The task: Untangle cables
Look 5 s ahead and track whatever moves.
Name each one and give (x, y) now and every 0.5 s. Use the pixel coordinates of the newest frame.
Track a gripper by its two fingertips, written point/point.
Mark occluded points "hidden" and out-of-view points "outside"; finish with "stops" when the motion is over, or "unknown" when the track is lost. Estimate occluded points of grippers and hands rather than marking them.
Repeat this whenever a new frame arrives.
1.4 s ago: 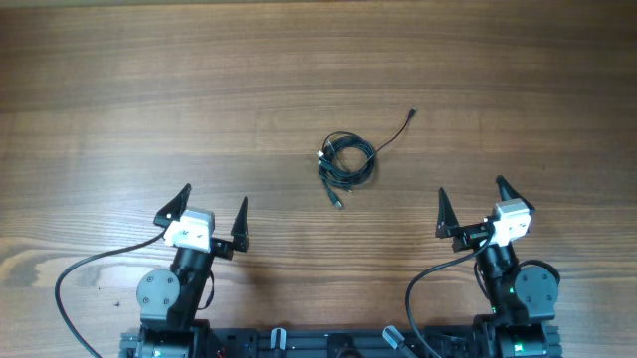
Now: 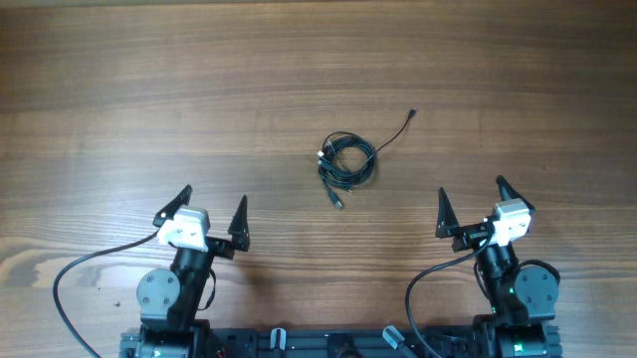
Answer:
robot's left gripper: (191, 187)/(243, 197) (191, 200)/(240, 199) (189, 194)/(238, 188) (195, 183)/(243, 175) (215, 178)/(262, 162) (231, 155)/(273, 138) (297, 143)/(344, 155) (340, 145)/(374, 178) (356, 179)/(379, 211) (360, 178)/(369, 191) (364, 151)/(364, 151)
robot's right gripper: (442, 189)/(496, 178) (442, 189)/(496, 178) (443, 189)/(497, 177) (447, 174)/(501, 166) (439, 162)/(490, 163) (434, 159)/(482, 163) (456, 172)/(505, 192) (467, 172)/(514, 198) (468, 165)/(515, 192) (469, 164)/(515, 191) (456, 162)/(502, 184)

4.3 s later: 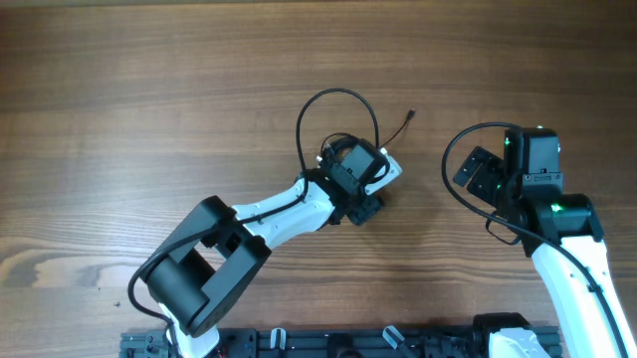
thin black cable: (354, 154) (350, 157) (350, 144) (323, 167) (312, 173) (300, 179) (282, 178) (228, 172) (187, 164) stops
thick black USB cable: (345, 166) (347, 170) (359, 174) (352, 179) (349, 179) (346, 180) (342, 180) (337, 180) (329, 184) stops
robot's left gripper: (357, 179)/(374, 203) (364, 179)/(365, 179) (363, 141)/(363, 141) (314, 163)/(314, 163) (286, 173)/(286, 173) (281, 181)/(281, 181) (259, 169)/(260, 169) (222, 145)/(240, 139) (289, 173)/(316, 170) (296, 184)/(317, 180) (308, 187)/(320, 185)
robot's right gripper: (468, 165)/(515, 191) (466, 164)/(512, 191) (427, 160)/(471, 167) (396, 177)/(424, 181) (362, 175)/(383, 171) (359, 172)/(376, 170) (369, 173)/(370, 173) (373, 174)/(374, 174) (350, 179)/(351, 179) stops

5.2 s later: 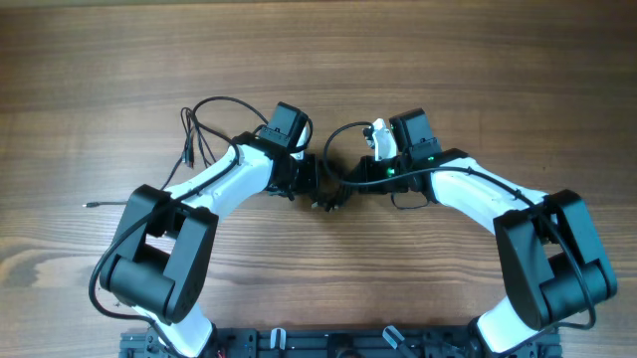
thick black USB cable: (329, 185) (328, 185) (327, 186) (326, 186) (319, 186) (306, 187) (306, 188) (306, 190) (306, 190) (315, 190) (311, 191)
robot's left gripper: (309, 187)/(319, 185) (297, 183)/(305, 183) (298, 181)/(312, 181) (305, 176)/(310, 176) (307, 175)/(307, 175) (286, 170)/(286, 170) (273, 188)/(296, 187) (277, 185)/(297, 184) (276, 182)/(293, 180) (290, 184)/(290, 184) (288, 179)/(288, 179)
robot's right gripper: (347, 181)/(348, 181) (347, 181)/(347, 181) (347, 182)/(347, 182) (347, 182)/(348, 182) (347, 183)/(349, 183) (338, 182)/(360, 184) (339, 182)/(360, 184) (339, 183)/(360, 184) (339, 183)/(360, 185) (340, 184)/(360, 186) (342, 194)/(361, 193)

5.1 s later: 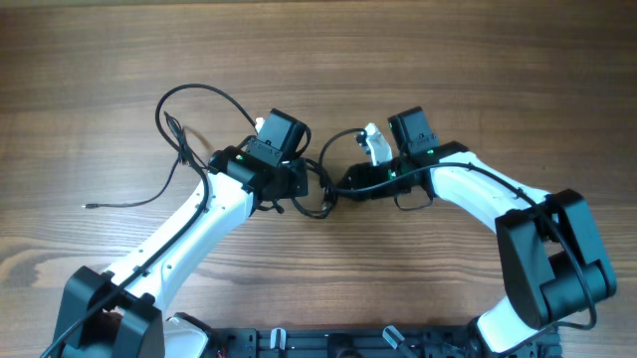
thin black cable: (180, 167) (181, 166) (180, 168) (180, 171) (179, 173) (179, 173) (191, 174) (194, 176) (194, 176) (194, 176) (227, 174)
thick black USB cable: (311, 191) (317, 196) (313, 191) (309, 186) (305, 181) (310, 174) (311, 164) (287, 183) (285, 182) (287, 182) (338, 175)
robot's left gripper: (290, 180)/(290, 180) (297, 185)/(297, 185) (272, 163)/(272, 163) (271, 173)/(271, 173) (286, 168)/(286, 168) (291, 156)/(292, 156) (296, 127)/(296, 127) (241, 166)/(241, 166) (246, 164)/(246, 164) (248, 164)/(248, 164) (227, 181)/(227, 181)
robot's right gripper: (336, 190)/(353, 187) (332, 179)/(332, 179) (353, 177)/(367, 178) (318, 171)/(327, 171) (318, 182)/(324, 182) (327, 183)/(329, 183) (337, 195)/(339, 196) (362, 188)/(362, 188) (319, 183)/(335, 188) (301, 194)/(312, 199) (402, 187)/(403, 187)

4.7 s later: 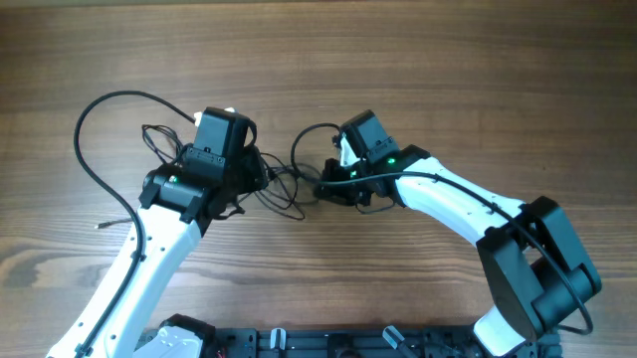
thin black cable: (194, 176) (250, 172) (271, 171) (271, 177) (271, 179) (271, 179) (271, 179) (271, 179) (271, 179) (272, 179) (277, 177)
thick black USB cable: (288, 182) (371, 170) (415, 166) (389, 164) (374, 162) (379, 166) (380, 167) (379, 167) (378, 168) (374, 155) (349, 141)
robot's left gripper: (246, 168)/(246, 168) (204, 178)/(204, 178) (137, 168)/(137, 168) (178, 147)/(205, 129) (256, 171)/(284, 163) (268, 190)/(296, 183) (269, 189)/(296, 183) (269, 189)/(296, 183) (269, 189)/(296, 183) (268, 189)/(297, 183) (272, 191)/(302, 185)
robot's right gripper: (319, 194)/(320, 194) (471, 171)/(471, 171) (548, 165)/(548, 166) (440, 142)/(441, 142) (404, 150)/(408, 150) (388, 157)/(397, 156) (379, 170)/(386, 169) (381, 169)/(390, 166) (386, 173)/(387, 172) (389, 179)/(390, 179) (345, 128)/(345, 128)

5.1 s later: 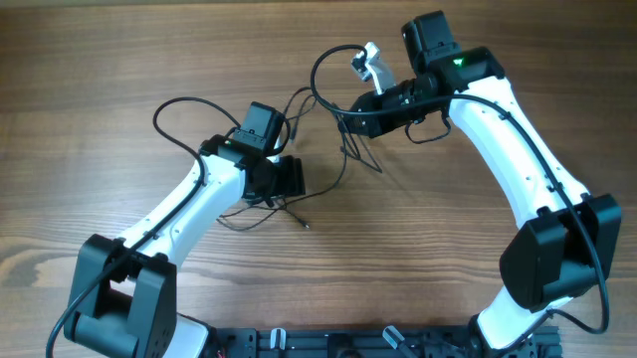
thin black cable: (278, 177) (277, 177) (277, 177) (281, 171) (292, 161) (312, 157) (327, 154) stops
thick black USB cable: (342, 138) (342, 136) (344, 137) (346, 134) (357, 133) (377, 145) (392, 154) (392, 154) (392, 154) (392, 156) (389, 161)
robot's left gripper: (275, 192)/(304, 186) (283, 184)/(296, 182) (296, 161)/(329, 163) (316, 176)/(343, 180) (246, 182)/(253, 181) (267, 169)/(291, 162) (294, 174)/(326, 172) (287, 179)/(320, 176) stops
robot's right gripper: (340, 127)/(340, 127) (335, 122)/(336, 122) (336, 122)/(336, 122) (336, 122)/(336, 122) (396, 90)/(396, 90) (402, 107)/(402, 107) (368, 108)/(373, 109) (416, 105)/(430, 105) (403, 107)/(416, 107) (399, 121)/(412, 121) (377, 136)/(378, 136)

